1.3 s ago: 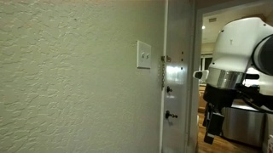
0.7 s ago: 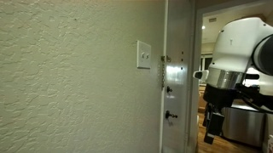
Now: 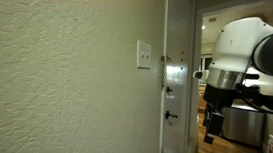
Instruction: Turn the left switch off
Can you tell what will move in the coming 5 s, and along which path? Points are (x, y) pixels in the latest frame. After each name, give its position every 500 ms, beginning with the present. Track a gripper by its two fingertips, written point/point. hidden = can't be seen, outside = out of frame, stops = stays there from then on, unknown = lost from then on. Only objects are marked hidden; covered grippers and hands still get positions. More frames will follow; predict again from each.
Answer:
black robot gripper: (208, 142)/(205, 126) (206, 140)/(204, 124) (191, 122)/(191, 115) (180, 106)/(181, 102) (170, 90)/(171, 88) (161, 74)/(162, 74) (156, 61)/(158, 61) (151, 51)/(153, 52) (147, 48)/(148, 49) (146, 50)/(147, 51) (145, 52)/(146, 53)

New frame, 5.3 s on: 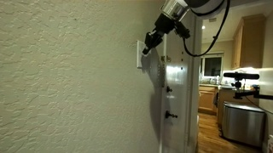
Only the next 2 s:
black robot gripper: (144, 53)/(146, 54) (148, 65)/(150, 65) (153, 77)/(154, 77) (162, 90)/(164, 90) (169, 103)/(171, 103)

